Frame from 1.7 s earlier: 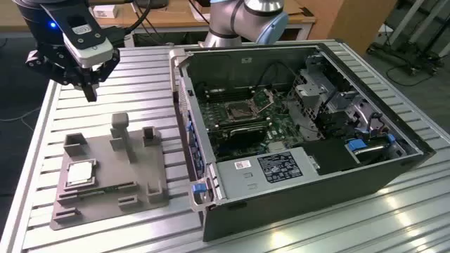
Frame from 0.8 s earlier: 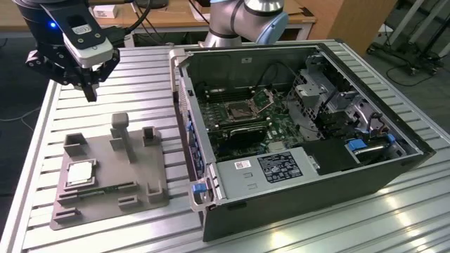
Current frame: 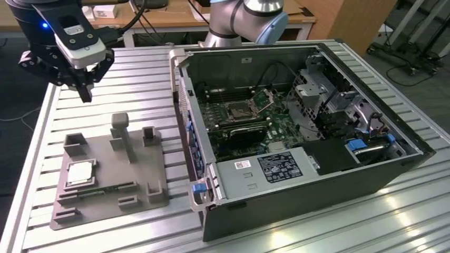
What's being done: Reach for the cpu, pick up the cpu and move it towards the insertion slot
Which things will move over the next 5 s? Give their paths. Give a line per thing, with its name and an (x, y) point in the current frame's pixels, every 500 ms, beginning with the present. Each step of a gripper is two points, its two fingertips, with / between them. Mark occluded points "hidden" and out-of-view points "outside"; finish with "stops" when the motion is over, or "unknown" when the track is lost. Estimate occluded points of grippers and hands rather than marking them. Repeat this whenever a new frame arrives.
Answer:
gripper: (91, 96)/(91, 96) (87, 97)/(87, 97) (87, 97)/(86, 97) (87, 97)/(86, 97) (87, 97)/(86, 97) (86, 97)/(86, 97) (83, 97)/(83, 97) (83, 97)/(83, 97) (83, 97)/(82, 98) (79, 98)/(78, 98) (74, 98)/(73, 99)

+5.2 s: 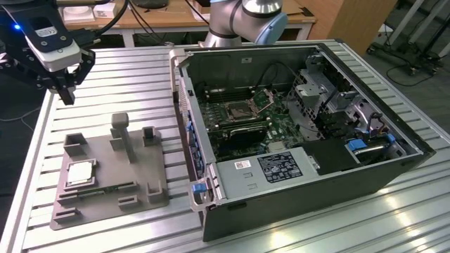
gripper: (72, 99)/(72, 99) (71, 99)/(71, 99) (71, 99)/(71, 99) (71, 99)/(71, 99) (71, 99)/(71, 99) (72, 101)/(67, 101) (69, 105)/(63, 105) stops

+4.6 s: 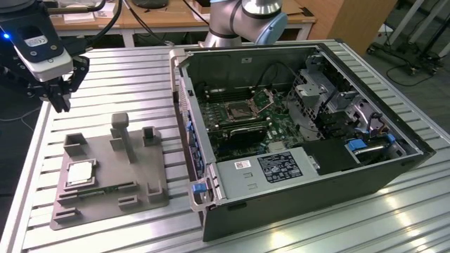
gripper: (68, 106)/(63, 106) (70, 106)/(60, 107) (71, 106)/(60, 107) (73, 105)/(58, 107) (74, 105)/(56, 107) (75, 105)/(55, 107) (75, 106)/(55, 108) (74, 107)/(54, 109) (74, 108)/(54, 110) (74, 109)/(54, 111) (75, 111)/(55, 114)

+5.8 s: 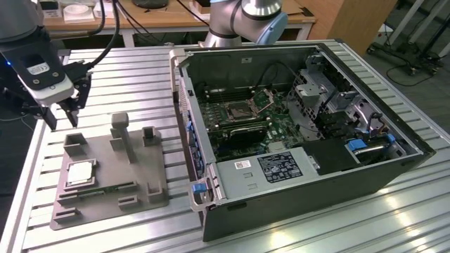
gripper: (76, 119)/(56, 122) (76, 125)/(56, 127) (82, 125)/(50, 129) (82, 125)/(50, 130) (84, 125)/(47, 129) (84, 125)/(47, 129) (84, 125)/(48, 129) (84, 125)/(47, 130) (80, 126)/(44, 130) (77, 127)/(41, 132) (75, 128)/(39, 133)

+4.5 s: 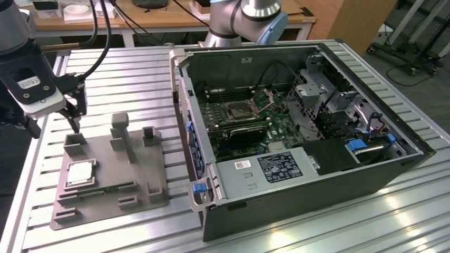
gripper: (77, 127)/(41, 132) (75, 128)/(39, 133) (75, 130)/(39, 135) (75, 131)/(39, 136) (75, 136)/(40, 141) (76, 141)/(41, 147) (80, 144)/(45, 150) stops

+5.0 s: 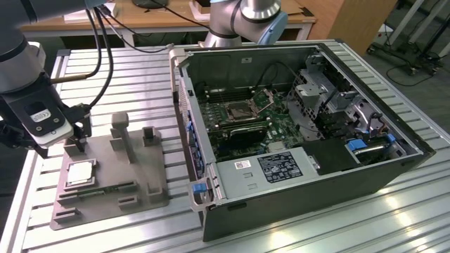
gripper: (81, 146)/(47, 152) (82, 147)/(48, 152) (83, 149)/(49, 154) (84, 151)/(51, 156) (87, 151)/(54, 157) (89, 152)/(56, 157) stops

